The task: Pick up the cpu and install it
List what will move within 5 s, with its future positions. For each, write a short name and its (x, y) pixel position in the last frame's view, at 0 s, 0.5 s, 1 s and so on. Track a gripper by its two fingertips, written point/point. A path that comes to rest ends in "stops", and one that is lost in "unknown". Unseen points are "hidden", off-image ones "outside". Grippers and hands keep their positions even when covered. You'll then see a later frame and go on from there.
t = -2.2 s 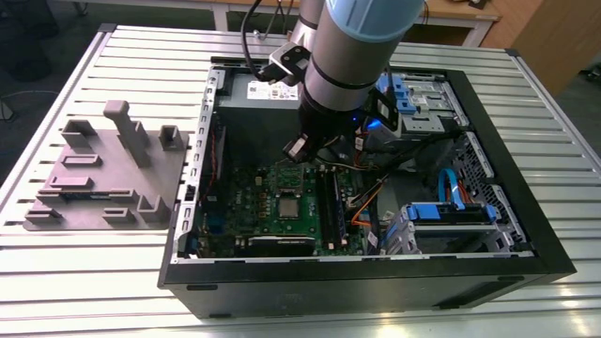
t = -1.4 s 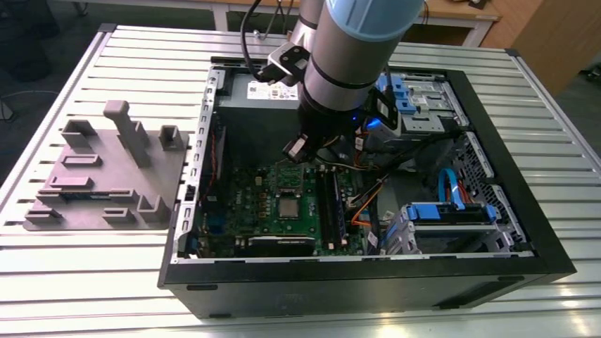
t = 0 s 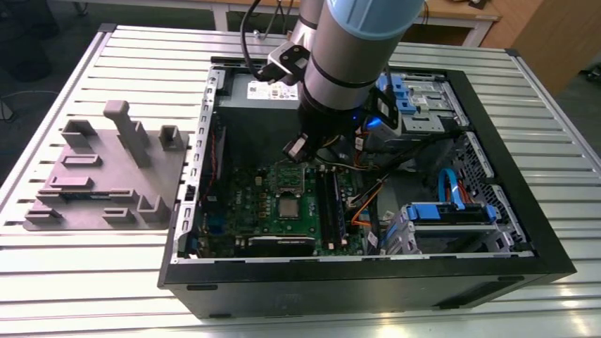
metal CPU socket load plate: (288, 177) (288, 178) (288, 179) (288, 179) (288, 181) (288, 182) (288, 184) (288, 186) (288, 191) (288, 206) (288, 209)
gripper: (311, 158)/(311, 158) (311, 161)/(311, 161) (311, 164)/(311, 164) (311, 166)/(311, 166) (311, 168)/(311, 168) (311, 171)/(311, 171) (311, 173)/(311, 173) (311, 176)/(311, 176) (311, 178)/(311, 178) (311, 180)/(311, 180) (307, 183)/(307, 183)

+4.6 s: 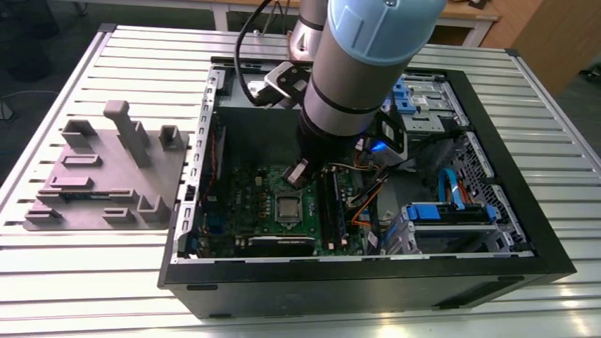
gripper: (311, 181)/(311, 181) (306, 183)/(306, 183) (303, 183)/(303, 184) (303, 183)/(303, 184) (303, 183)/(303, 184) (305, 183)/(305, 184) (312, 183)/(312, 184) (313, 181)/(313, 182) (317, 179)/(317, 179) (328, 175)/(328, 175) (329, 171)/(329, 172)

